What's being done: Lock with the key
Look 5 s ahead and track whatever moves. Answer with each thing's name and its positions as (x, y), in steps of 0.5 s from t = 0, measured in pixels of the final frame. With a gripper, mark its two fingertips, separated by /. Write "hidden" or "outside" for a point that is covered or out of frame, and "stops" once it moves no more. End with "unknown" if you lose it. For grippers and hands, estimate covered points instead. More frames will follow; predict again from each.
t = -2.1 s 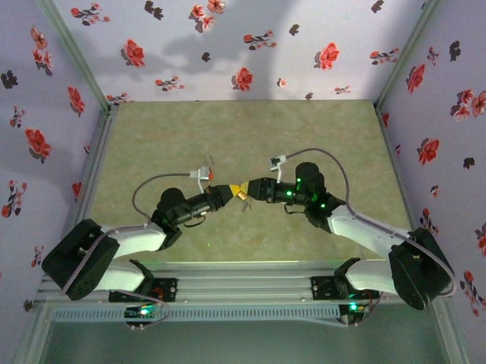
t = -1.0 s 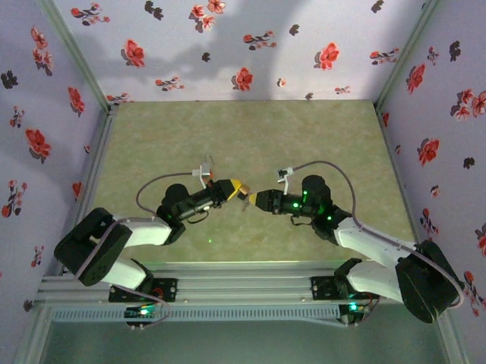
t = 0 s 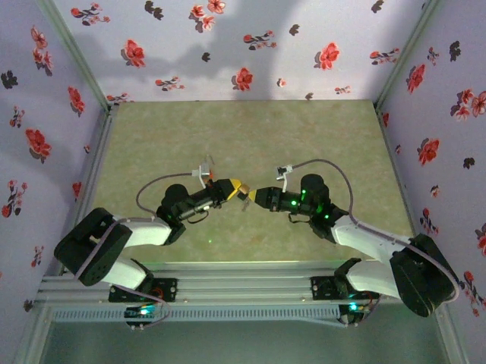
brass padlock: (244, 188) (244, 188) (244, 188) (244, 189) (243, 187) (244, 182) (256, 173) (267, 170) (273, 169) stops
small silver key: (249, 193) (249, 193) (249, 194) (249, 194) (251, 196) (259, 198) (280, 192) (294, 188) (301, 188) (303, 190) (302, 192)
robot's left gripper: (241, 183)/(241, 182) (240, 183)/(241, 182) (239, 182)/(240, 181) (240, 183)/(240, 182) (240, 183)/(240, 183) (239, 179)/(239, 179) (254, 168)/(254, 167) (267, 160)/(267, 160) (274, 164)/(275, 164) stops
robot's right gripper: (250, 194)/(252, 194) (250, 194)/(251, 194) (250, 193)/(250, 193) (251, 195)/(251, 195) (254, 197)/(254, 197) (260, 203)/(261, 203) (285, 193)/(285, 193) (298, 191)/(298, 191) (305, 191)/(306, 191) (306, 192)/(306, 192) (305, 195)/(305, 195)

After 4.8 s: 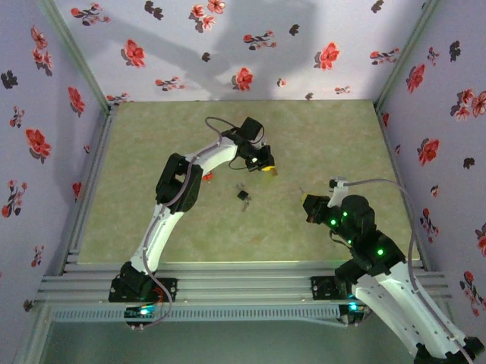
small silver key: (302, 192) (301, 192) (299, 193) (296, 194) (295, 195) hidden hidden hidden hidden (278, 176) (278, 176)
robot's left gripper: (273, 167)/(273, 167) (271, 168)/(273, 167) (267, 170)/(272, 167) (249, 163)/(263, 158) (218, 164)/(239, 161) (185, 182)/(210, 179) (172, 182)/(198, 178) stops
robot's right gripper: (305, 195)/(305, 195) (304, 196)/(305, 196) (303, 198)/(303, 198) (300, 201)/(300, 201) (296, 193)/(296, 193) (284, 176)/(284, 176) (278, 165)/(278, 166) (279, 168)/(279, 168) (278, 169)/(278, 169) (278, 170)/(279, 170) (276, 170)/(282, 171)

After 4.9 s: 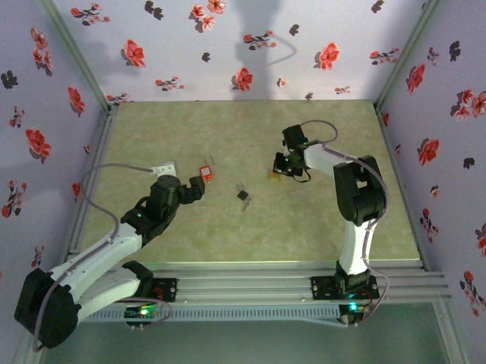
robot's left gripper: (171, 182)/(197, 177) (170, 182)/(197, 177) (169, 182)/(196, 177) (166, 181)/(193, 176) (166, 181)/(192, 176) (165, 181)/(192, 175) (165, 181)/(191, 175) (165, 182)/(191, 176) (165, 182)/(191, 176) (169, 186)/(194, 179) (187, 185)/(209, 178)
robot's right gripper: (277, 170)/(281, 171) (269, 166)/(280, 168) (240, 188)/(259, 183) (237, 198)/(252, 190) (238, 199)/(251, 191) (239, 198)/(249, 191) (240, 197)/(248, 192) (240, 197)/(248, 193) (235, 202)/(242, 198) (232, 203)/(238, 199) (230, 204)/(236, 200)

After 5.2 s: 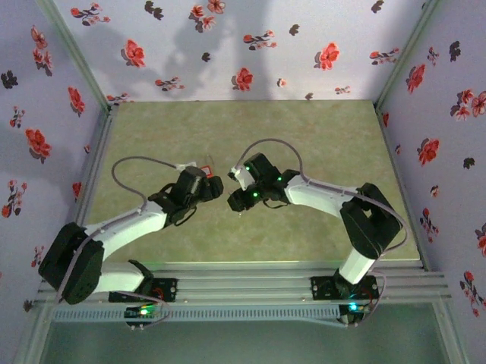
robot's left gripper: (197, 188)/(218, 182) (210, 184)/(228, 178) (218, 188)/(230, 183) (224, 188)/(232, 184) (229, 187)/(232, 186) (231, 187)/(233, 186) (229, 190)/(230, 190) stops

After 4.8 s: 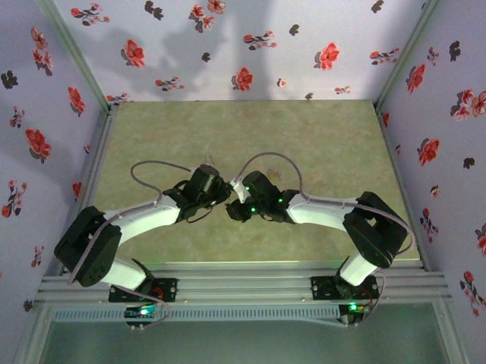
robot's left gripper: (227, 190)/(228, 189) (227, 189)/(228, 189) (217, 187)/(228, 182) (211, 182)/(227, 175) (228, 177)/(236, 172) (230, 182)/(234, 177) (228, 186)/(230, 182) (227, 190)/(229, 187) (224, 193)/(228, 192) stops

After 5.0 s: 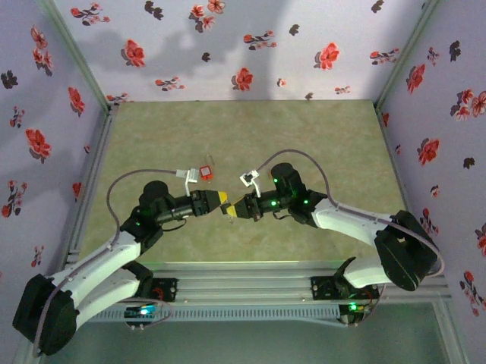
robot's left gripper: (224, 195)/(227, 195) (224, 197)/(226, 197) (223, 196)/(225, 196) (223, 196)/(224, 196) (222, 196)/(222, 196) (221, 200)/(221, 201) (220, 202)/(221, 203) (221, 204)/(221, 204) (221, 203)/(221, 203) (222, 201)/(222, 201) (223, 198)/(223, 199)

